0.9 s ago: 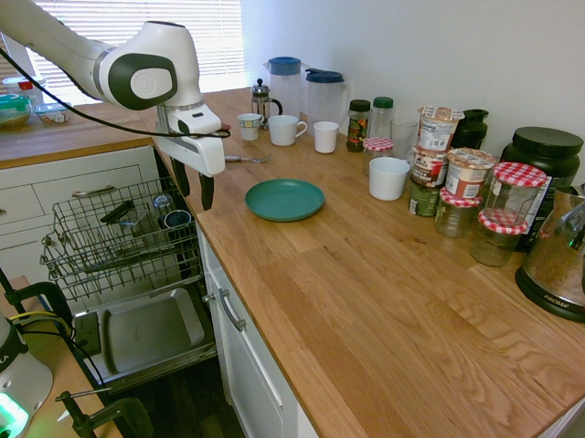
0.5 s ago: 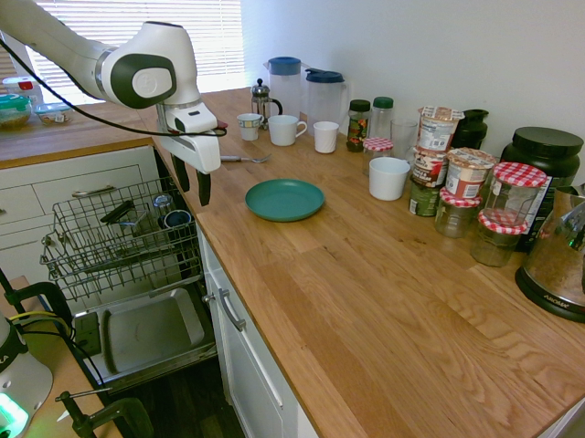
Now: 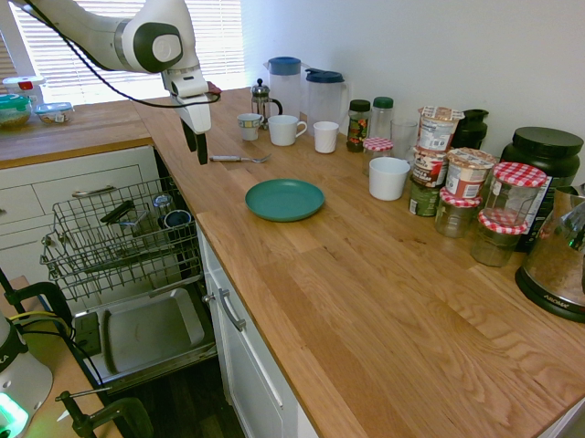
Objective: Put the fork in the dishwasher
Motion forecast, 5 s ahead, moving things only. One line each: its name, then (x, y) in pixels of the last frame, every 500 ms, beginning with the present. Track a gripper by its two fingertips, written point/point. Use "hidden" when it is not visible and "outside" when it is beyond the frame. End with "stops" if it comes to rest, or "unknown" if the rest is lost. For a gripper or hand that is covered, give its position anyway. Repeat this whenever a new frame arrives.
metal fork with white handle: (239, 159) (239, 159) (239, 159) (239, 159) (239, 159) (239, 159) (239, 159) (239, 158) (243, 157) (230, 143) (185, 134)
gripper: (204, 163)/(194, 151) (224, 147)/(222, 136) (227, 149)/(231, 137) (230, 155)/(239, 144) (236, 159)/(245, 149) (238, 162)/(247, 152) (238, 162)/(247, 153) (239, 160)/(245, 154) (243, 157)/(245, 156) (236, 144)/(237, 144) (191, 129)/(191, 129)

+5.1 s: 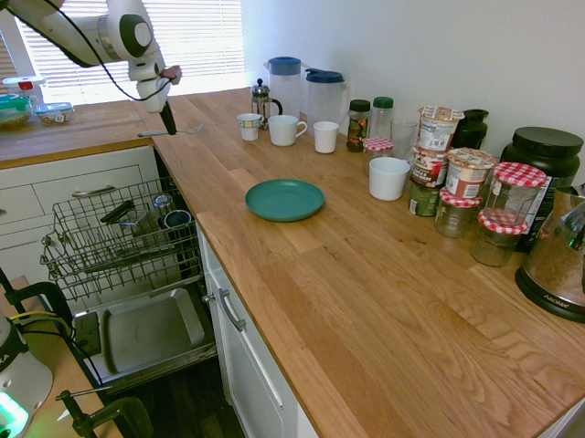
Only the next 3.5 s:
metal fork with white handle: (171, 132) (125, 162) (118, 170) (105, 201) (113, 235) (123, 252) (126, 262) (126, 262)
gripper: (174, 130)/(174, 130) (129, 160)/(129, 159) (119, 166)/(119, 165) (106, 205)/(106, 204) (119, 234)/(119, 234) (125, 245)/(125, 244) (129, 247)/(128, 244) (124, 224)/(122, 215)

